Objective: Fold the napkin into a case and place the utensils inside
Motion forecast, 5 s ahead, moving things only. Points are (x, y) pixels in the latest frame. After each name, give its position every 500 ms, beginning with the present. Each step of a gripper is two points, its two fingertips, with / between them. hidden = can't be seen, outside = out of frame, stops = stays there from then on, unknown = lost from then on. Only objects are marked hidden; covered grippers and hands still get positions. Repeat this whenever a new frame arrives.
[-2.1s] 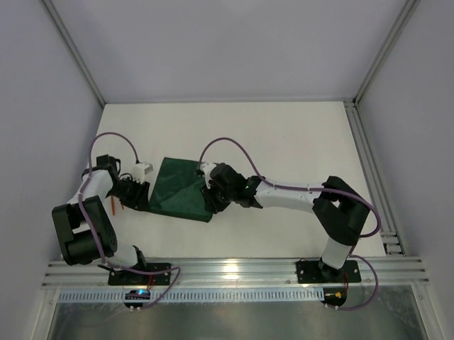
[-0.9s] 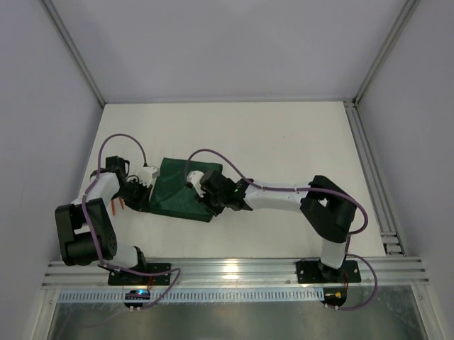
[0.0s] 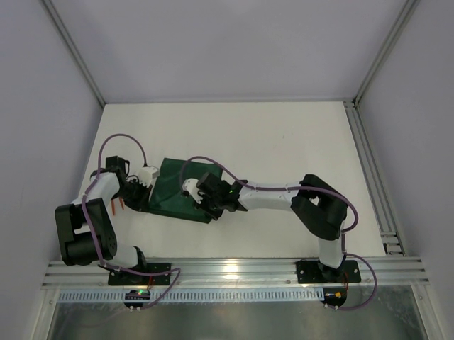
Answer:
robot's left gripper: (148, 210)/(148, 210) (148, 210)/(148, 210) (148, 210)/(148, 210) (148, 210)/(148, 211) (147, 212)/(147, 212) (146, 212)/(147, 212) (146, 212)/(147, 212) (146, 212)/(147, 212) (150, 202)/(156, 210) (161, 187)/(168, 199) (181, 201)/(186, 222)
robot's right gripper: (207, 216)/(209, 211) (209, 214)/(210, 214) (209, 211)/(209, 211) (208, 216)/(208, 216) (211, 224)/(211, 223) (209, 227)/(213, 209) (204, 227)/(205, 211) (205, 217)/(205, 217) (207, 218)/(207, 218) (209, 216)/(209, 216) (207, 213)/(207, 213)

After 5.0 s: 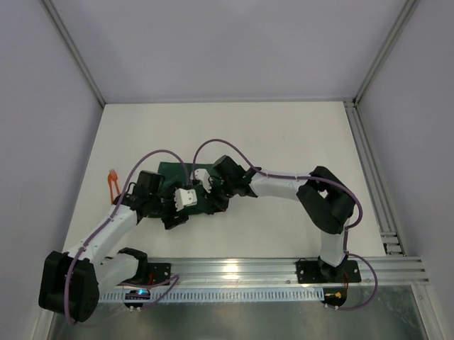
dark green napkin: (184, 190) (184, 190) (184, 190) (184, 190) (184, 190) (184, 192) (184, 193) (184, 193) (186, 194) (186, 196) (176, 214)
robot's left gripper: (181, 201)/(186, 222) (181, 204)/(183, 218) (180, 212)/(180, 212) (181, 210)/(181, 210) (182, 206)/(182, 206) (181, 209)/(181, 209) (182, 211)/(182, 211) (180, 211)/(180, 212) (168, 213)/(169, 216) (162, 218)/(162, 218) (147, 187)/(147, 187)
robot's right gripper: (207, 213)/(207, 213) (206, 212)/(206, 212) (207, 216)/(208, 212) (222, 196)/(228, 179) (226, 190)/(239, 166) (217, 221)/(220, 197) (205, 218)/(209, 196) (203, 206)/(203, 206) (209, 207)/(209, 207) (209, 207)/(209, 207) (197, 194)/(197, 194)

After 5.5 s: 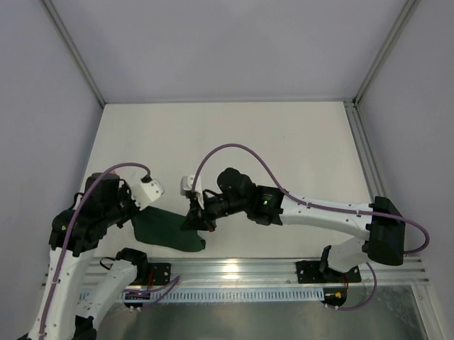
dark green napkin: (167, 230) (177, 222) (189, 196) (198, 187) (202, 187) (204, 186) (204, 186) (204, 185) stops
robot's left gripper: (129, 204)/(129, 204) (138, 198)/(138, 198) (173, 162)/(174, 163) (176, 146)/(181, 153) (170, 169)/(176, 176) (162, 182)/(168, 188) (162, 192)/(169, 197) (164, 191)/(168, 193) (161, 178)/(168, 183) (188, 179)/(194, 190) (206, 211)/(203, 227)
robot's right gripper: (181, 228)/(181, 228) (188, 215)/(188, 215) (219, 177)/(219, 177) (229, 178)/(229, 178) (232, 175)/(238, 176) (249, 171)/(256, 171) (219, 209)/(219, 209) (221, 216)/(221, 216) (237, 164)/(248, 161) (243, 175)/(247, 175) (246, 186)/(247, 186)

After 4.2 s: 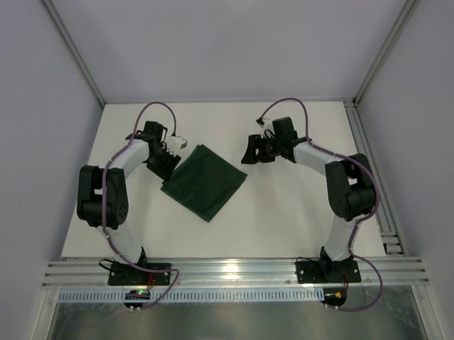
dark green napkin: (204, 182) (204, 182) (204, 182) (204, 181) (204, 181) (204, 184) (204, 186) (201, 189) (214, 194) (226, 199) (228, 200)
robot's left gripper: (162, 174)/(169, 180) (202, 199)/(203, 212) (205, 213)/(201, 229) (211, 206)/(208, 221) (209, 216)/(209, 216) (196, 217)/(193, 231) (167, 202)/(171, 209) (160, 200)/(165, 205) (160, 188)/(166, 192) (193, 200)/(197, 212) (200, 220)/(195, 239)
robot's right gripper: (242, 163)/(253, 161) (244, 180)/(246, 180) (246, 188)/(247, 188) (248, 189)/(249, 189) (249, 179)/(254, 178) (226, 165)/(234, 163) (223, 169)/(228, 168) (222, 172)/(222, 172) (246, 185)/(246, 185) (257, 200)/(257, 200) (257, 203)/(260, 204)

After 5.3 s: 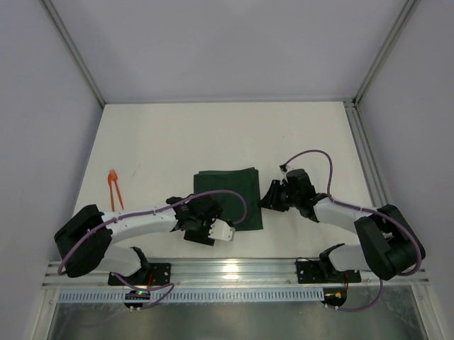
robot's left gripper: (202, 218)/(197, 235) (201, 221)/(200, 226) (200, 221)/(200, 221) (200, 221)/(200, 221) (199, 224)/(199, 224) (199, 224)/(199, 225) (194, 220)/(190, 235) (196, 218)/(192, 232) (195, 223)/(195, 224) (196, 218)/(196, 218) (198, 218)/(198, 218)
robot's right gripper: (259, 204)/(262, 205) (258, 198)/(262, 198) (256, 185)/(261, 180) (247, 214)/(252, 204) (241, 200)/(242, 199) (219, 209)/(219, 209) (219, 211)/(219, 211) (219, 211)/(219, 211) (219, 211)/(219, 211) (219, 208)/(219, 208) (222, 209)/(225, 206)

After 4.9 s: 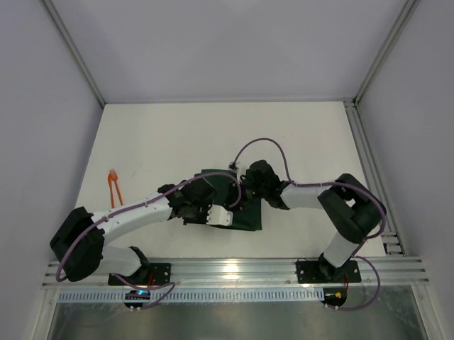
dark green napkin: (227, 200) (227, 200) (226, 201) (226, 201) (226, 201) (226, 202) (223, 203) (220, 203) stops
robot's left gripper: (198, 217)/(198, 217) (196, 220)/(196, 220) (197, 219)/(197, 219) (196, 219)/(196, 219) (195, 219)/(195, 219) (194, 218)/(194, 218) (194, 214)/(193, 223) (184, 216)/(184, 229) (180, 209)/(182, 226) (189, 200)/(192, 220) (196, 206)/(197, 220)
robot's right gripper: (220, 210)/(223, 208) (240, 220)/(247, 205) (228, 240)/(235, 216) (214, 238)/(222, 215) (218, 225)/(223, 216) (229, 222)/(230, 220) (227, 225)/(227, 225) (223, 226)/(223, 226) (221, 227)/(221, 227) (221, 224)/(221, 224) (220, 223)/(220, 223)

